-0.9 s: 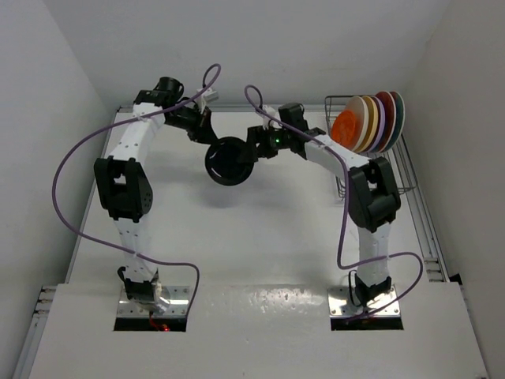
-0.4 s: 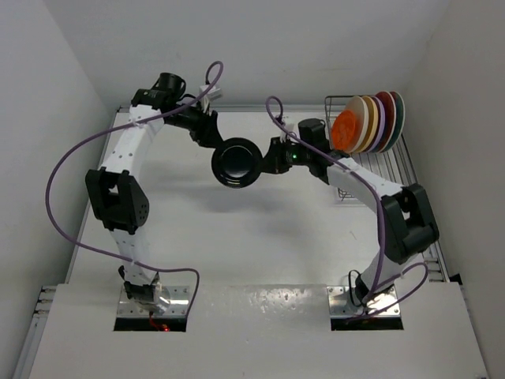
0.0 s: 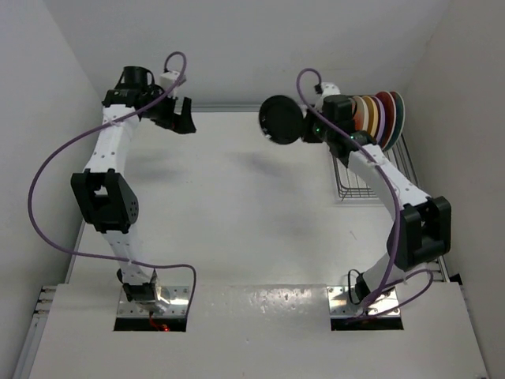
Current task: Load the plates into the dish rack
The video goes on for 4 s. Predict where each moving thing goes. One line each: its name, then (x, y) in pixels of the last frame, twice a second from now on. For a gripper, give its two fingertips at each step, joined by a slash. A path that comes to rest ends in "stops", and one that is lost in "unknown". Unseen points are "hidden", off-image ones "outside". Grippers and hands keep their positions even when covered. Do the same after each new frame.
black plate: (281, 119) (332, 124) (330, 128) (328, 131) (333, 130) (338, 127) stops
robot's left gripper: (176, 122)/(195, 130) (151, 130)/(172, 134) (149, 135)/(170, 137) (150, 135)/(171, 137) (151, 135)/(171, 137) (148, 134)/(169, 136) (147, 150)/(170, 155) (184, 173)/(203, 187) (190, 173)/(209, 187)
robot's right gripper: (302, 129)/(302, 129) (355, 114)/(355, 114) (352, 128)/(352, 128) (346, 137)/(346, 137) (342, 134)/(354, 137) (351, 107)/(379, 118) (374, 183)/(392, 205) (364, 210)/(382, 232) (362, 214)/(381, 237)

